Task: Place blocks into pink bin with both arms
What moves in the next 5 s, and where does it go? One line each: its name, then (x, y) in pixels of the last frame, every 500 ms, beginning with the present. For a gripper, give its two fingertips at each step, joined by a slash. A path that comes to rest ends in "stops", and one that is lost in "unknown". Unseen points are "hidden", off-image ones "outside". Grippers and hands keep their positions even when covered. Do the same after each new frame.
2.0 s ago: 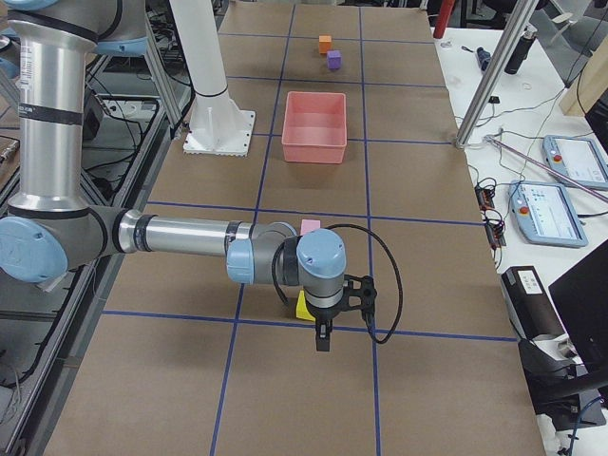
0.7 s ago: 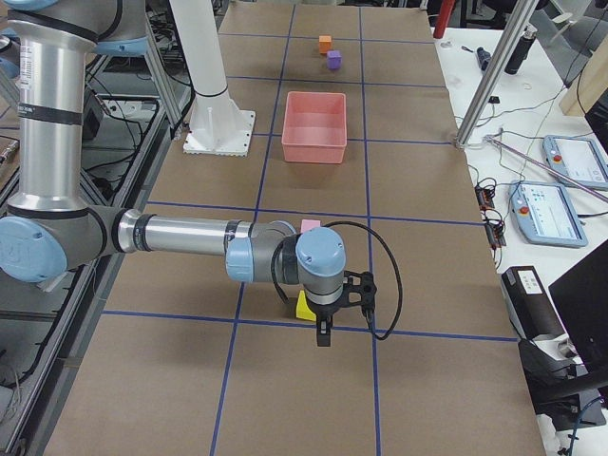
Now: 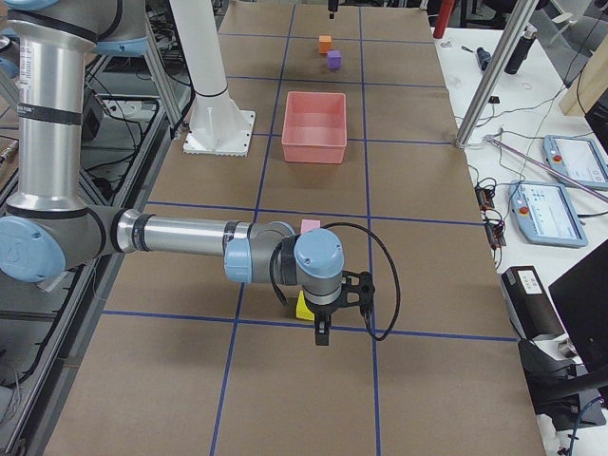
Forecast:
orange block: (325, 45) (325, 45) (325, 45) (325, 45) (325, 45) (322, 55) (320, 65) (317, 76) (311, 96) (305, 116) (300, 130)
robot's left gripper: (330, 17)/(327, 24) (325, 35)/(323, 43) (323, 42)/(321, 50) (322, 47)/(320, 53) (322, 46)/(320, 50) (328, 35)/(327, 39) (332, 43)/(332, 47) (313, 78)/(313, 84) (296, 98)/(296, 108) stops
robot's right gripper: (325, 301)/(324, 336) (321, 303)/(320, 339) (320, 304)/(319, 339) (320, 304)/(318, 340) (321, 303)/(321, 339) (322, 296)/(322, 332) (326, 284)/(325, 319) (330, 266)/(328, 298) (332, 247)/(327, 276) (324, 232)/(319, 257) (317, 222)/(314, 245)

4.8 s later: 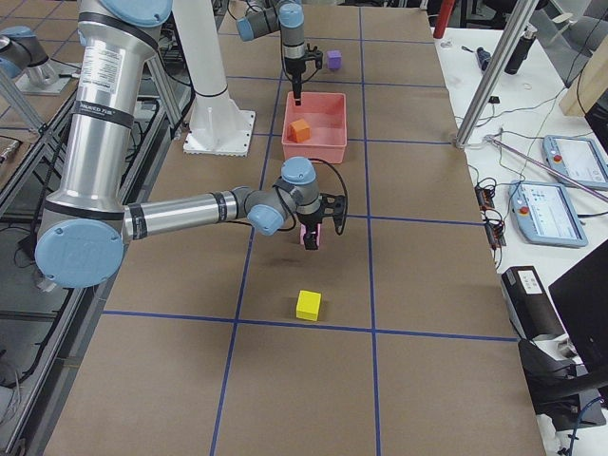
pink block: (311, 232) (311, 233) (311, 234) (311, 234) (321, 206) (328, 181) (322, 163) (317, 146) (313, 137) stops
robot's left gripper: (295, 98)/(295, 109) (295, 98)/(295, 109) (295, 98)/(295, 110) (296, 97)/(295, 109) (305, 77)/(303, 87) (321, 53)/(316, 64) (331, 39)/(325, 50) (340, 40)/(335, 50) (337, 43)/(337, 51) (331, 54)/(333, 61) (326, 59)/(328, 67)
robot's right gripper: (319, 224)/(315, 248) (312, 219)/(311, 242) (309, 221)/(309, 243) (310, 229)/(310, 245) (316, 215)/(315, 230) (330, 172)/(326, 186) (324, 132)/(318, 144) (317, 116)/(310, 127) (318, 110)/(310, 125) (327, 117)/(321, 134) (329, 125)/(324, 141)

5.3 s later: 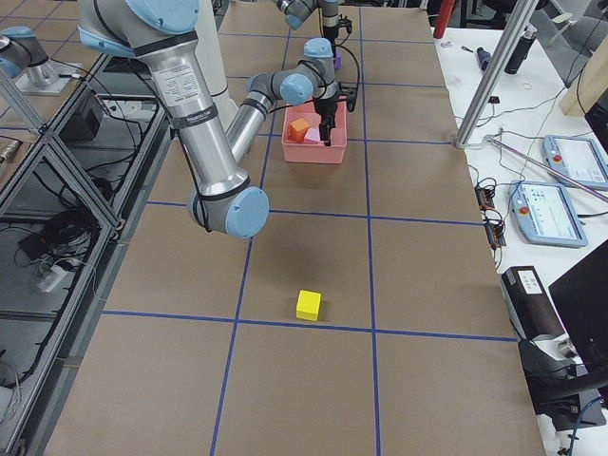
purple block: (333, 60) (333, 62) (332, 63) (329, 72) (322, 95) (314, 119) stops
robot's left gripper: (327, 60)/(328, 68) (329, 62)/(330, 66) (331, 56)/(332, 60) (320, 75)/(321, 79) (310, 92)/(311, 99) stops
robot's right gripper: (332, 129)/(328, 146) (341, 149)/(340, 167) (344, 183)/(347, 204) (337, 229)/(341, 254) (322, 263)/(325, 291) (322, 286)/(321, 316) (320, 291)/(317, 320) (312, 293)/(309, 322) (312, 289)/(309, 316) stops

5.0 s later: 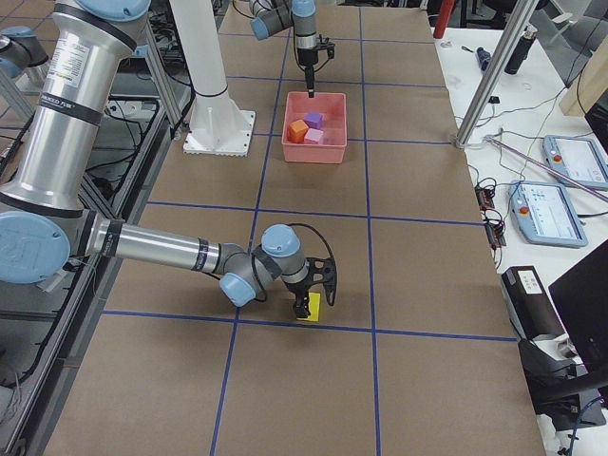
yellow block: (308, 307) (308, 307) (310, 297) (313, 283) (322, 242) (326, 191) (325, 148) (320, 120) (321, 122) (323, 135) (326, 147)
robot's left gripper: (308, 93)/(308, 102) (308, 93)/(308, 102) (313, 85)/(312, 94) (329, 56)/(325, 67) (344, 20)/(337, 29) outside/(341, 4) outside stops
robot's right gripper: (310, 286)/(308, 313) (307, 292)/(305, 319) (308, 295)/(307, 315) (312, 280)/(311, 298) (323, 233)/(320, 250) (328, 183)/(323, 198) (326, 136)/(321, 149) (321, 111)/(315, 122) (323, 105)/(314, 120) (337, 111)/(329, 127) (348, 138)/(345, 155)

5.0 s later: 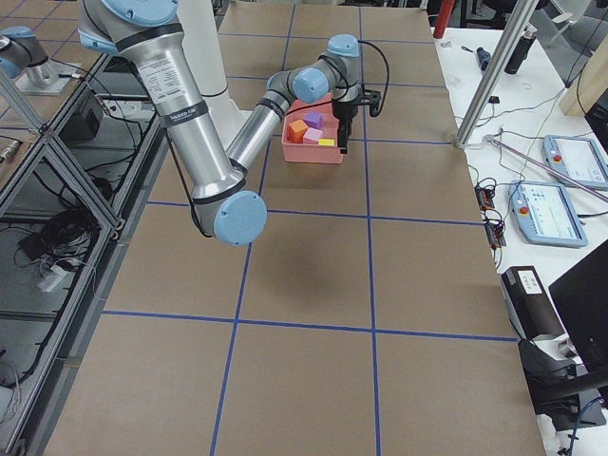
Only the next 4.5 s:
robot's right gripper: (348, 136)/(344, 154) (358, 180)/(361, 202) (354, 255)/(362, 285) (330, 299)/(334, 334) (328, 303)/(330, 339) stops

